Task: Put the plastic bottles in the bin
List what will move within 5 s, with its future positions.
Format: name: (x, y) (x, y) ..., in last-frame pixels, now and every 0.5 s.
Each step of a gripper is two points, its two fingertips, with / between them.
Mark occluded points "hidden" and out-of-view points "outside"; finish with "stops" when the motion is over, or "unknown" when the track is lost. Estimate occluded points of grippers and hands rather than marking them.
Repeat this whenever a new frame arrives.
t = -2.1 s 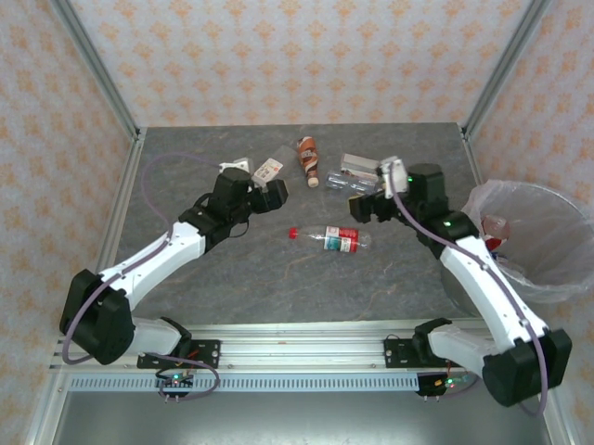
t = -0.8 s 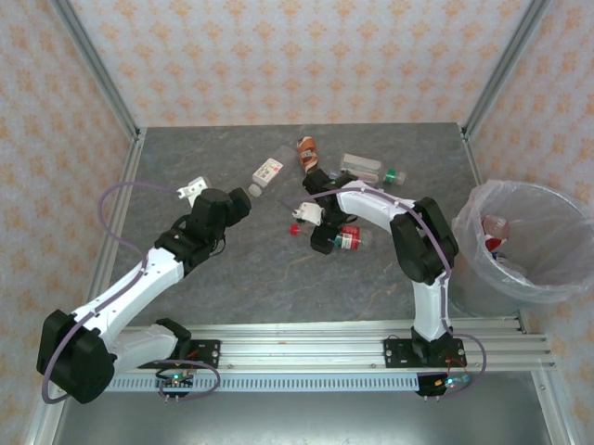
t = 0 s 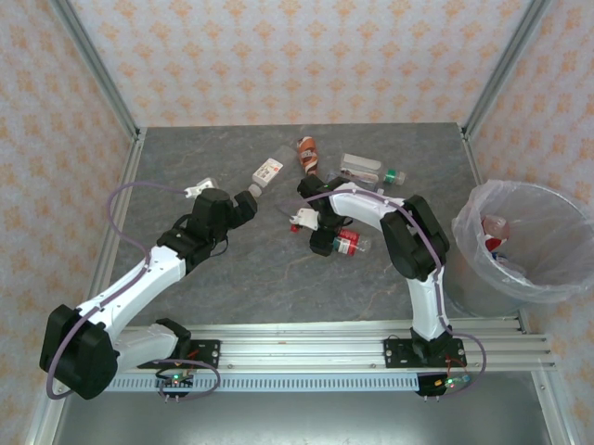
clear bottle with red cap and red label: (332, 237) (332, 235) (335, 230) (346, 214) (353, 188) (392, 166) (449, 154) (515, 165) (545, 193) (537, 218) (529, 243)
robot's left gripper: (218, 214)/(247, 199) (221, 216)/(250, 201) (222, 216)/(251, 202) (230, 218)/(257, 204) (236, 215)/(263, 201) (240, 214)/(267, 200) stops
robot's right gripper: (324, 250)/(331, 230) (324, 244)/(330, 229) (326, 236)/(332, 222) (332, 216)/(343, 202) (341, 184)/(358, 174) (379, 154)/(399, 152) (452, 136)/(475, 141) (524, 141)/(549, 154) (546, 169)/(571, 189) (517, 191)/(547, 217) (520, 189)/(554, 223)

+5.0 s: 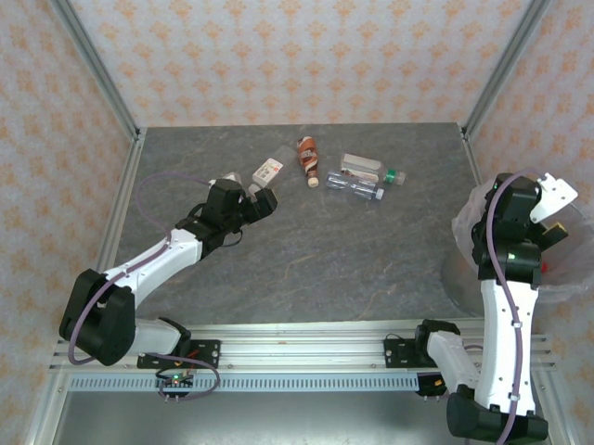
clear bottle with red cap and red label: (529, 243) (541, 256) (538, 268) stops
square clear bottle with white label: (272, 169) (272, 169) (272, 169) (272, 169) (272, 169) (272, 169) (272, 169) (272, 171) (272, 172) (265, 171) (293, 179)
robot's left gripper: (244, 211)/(271, 198) (245, 213)/(272, 200) (245, 201)/(274, 190) (244, 202)/(274, 192) (235, 184)/(267, 180) (244, 173)/(273, 176) (251, 177)/(276, 184) (258, 176)/(279, 184) (258, 182)/(275, 189) (252, 184)/(271, 190) (277, 190)/(297, 197)
robot's right gripper: (520, 189)/(554, 223) (508, 184)/(543, 216) (488, 174)/(526, 201) (421, 175)/(460, 181) (389, 179)/(425, 179) (384, 187)/(417, 187) (385, 188)/(419, 188) (383, 191)/(417, 191) (384, 191)/(418, 191) (378, 187)/(408, 191) (374, 180)/(397, 192)

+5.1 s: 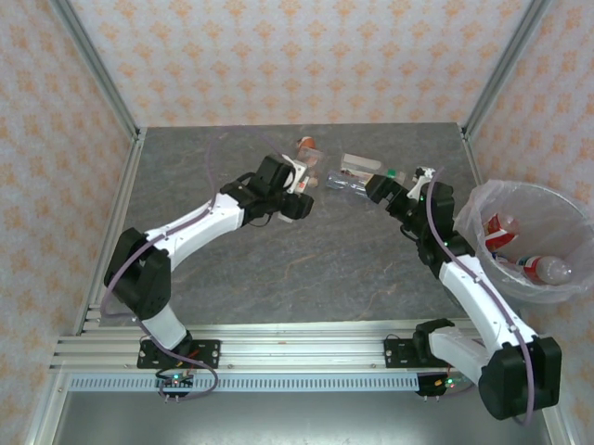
square clear bottle with white label: (301, 182) (314, 188) (321, 192) (323, 193) (330, 196) (335, 200) (340, 203) (354, 203) (405, 186) (459, 175) (525, 184)
robot's left gripper: (287, 193)/(306, 202) (300, 199)/(319, 213) (305, 203)/(323, 218) (308, 203)/(326, 219) (314, 208)/(331, 223) (310, 207)/(330, 225) (283, 189)/(310, 205) (247, 184)/(281, 186) (238, 189)/(273, 186) (245, 188)/(280, 185) (247, 188)/(281, 184)
robot's right gripper: (371, 180)/(392, 193) (348, 174)/(362, 185) (338, 169)/(353, 178) (333, 166)/(344, 174) (331, 173)/(339, 177) (333, 173)/(341, 177) (344, 179)/(355, 184) (353, 174)/(367, 177) (396, 156)/(414, 157) (454, 142)/(479, 144) (524, 138)/(551, 146)

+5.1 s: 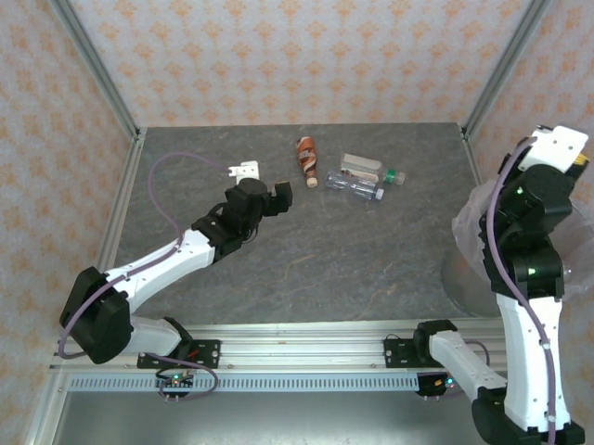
square clear bottle with white label: (538, 185) (554, 206) (549, 214) (542, 227) (533, 241) (524, 256) stops
robot's left gripper: (249, 188)/(283, 185) (252, 185)/(286, 182) (258, 183)/(292, 180) (260, 185)/(294, 182) (266, 185)/(299, 182) (263, 190)/(296, 185) (251, 193)/(284, 187) (244, 199)/(277, 193) (235, 198)/(269, 190) stops
robot's right gripper: (542, 141)/(569, 150) (559, 178)/(580, 189) (566, 197)/(585, 210) (556, 193)/(590, 218) (516, 185)/(556, 210) (425, 155)/(462, 165) (355, 180)/(388, 170) (346, 188)/(374, 173) (345, 197)/(368, 179) (346, 205)/(366, 185) (343, 208)/(363, 191)

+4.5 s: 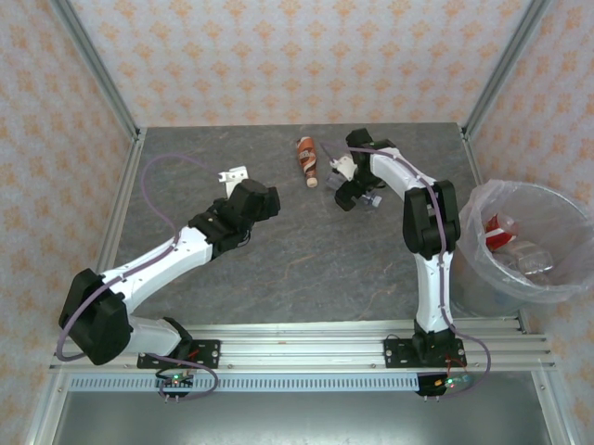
clear bluish bottle with white cap: (353, 189) (350, 192) (347, 195) (348, 200) (354, 203) (361, 198) (369, 184) (396, 167) (454, 158) (517, 164) (543, 191)
robot's left gripper: (234, 200)/(268, 192) (235, 201)/(269, 194) (235, 202)/(269, 195) (235, 202)/(269, 195) (236, 206)/(269, 199) (236, 206)/(270, 199) (244, 205)/(277, 198) (250, 202)/(283, 195) (252, 205)/(284, 197) (255, 203)/(287, 196) (260, 202)/(291, 195)
robot's right gripper: (346, 205)/(366, 185) (343, 208)/(363, 191) (337, 207)/(354, 194) (340, 208)/(351, 200) (350, 212)/(360, 205) (356, 206)/(367, 199) (360, 189)/(371, 184) (382, 166)/(396, 163) (438, 154)/(455, 156) (516, 161)/(533, 170) (541, 181)/(557, 194)

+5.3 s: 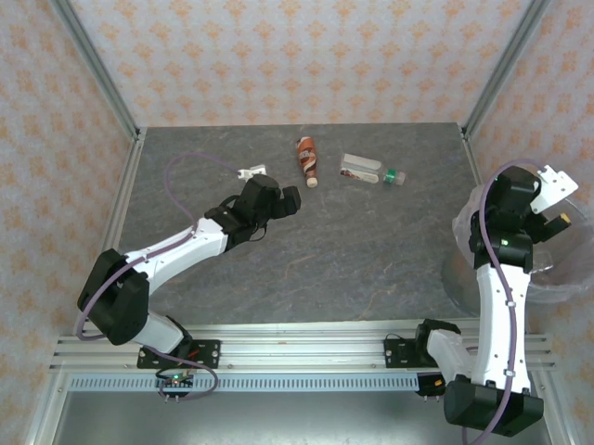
clear bluish bottle with white cap: (529, 215) hidden hidden (505, 242) stops
brown coffee bottle: (307, 159) (307, 159) (307, 159) (307, 159) (307, 159) (307, 159) (307, 159) (306, 164) (313, 169) (326, 170) (340, 170)
robot's left gripper: (260, 200)/(292, 193) (265, 199)/(296, 193) (275, 198)/(306, 192) (291, 193)/(320, 189) (302, 185)/(329, 181) (304, 184)/(328, 182) (297, 179)/(309, 177) (298, 188)/(308, 188) (301, 197)/(311, 197) (317, 199)/(326, 201) (334, 198)/(340, 201)
robot's right gripper: (530, 182)/(561, 214) (524, 177)/(557, 211) (438, 159)/(474, 175) (399, 162)/(432, 171) (398, 170)/(432, 177) (397, 173)/(431, 179) (396, 175)/(431, 180) (394, 174)/(426, 182) (389, 172)/(417, 185) (367, 162)/(385, 176) (341, 156)/(356, 168)

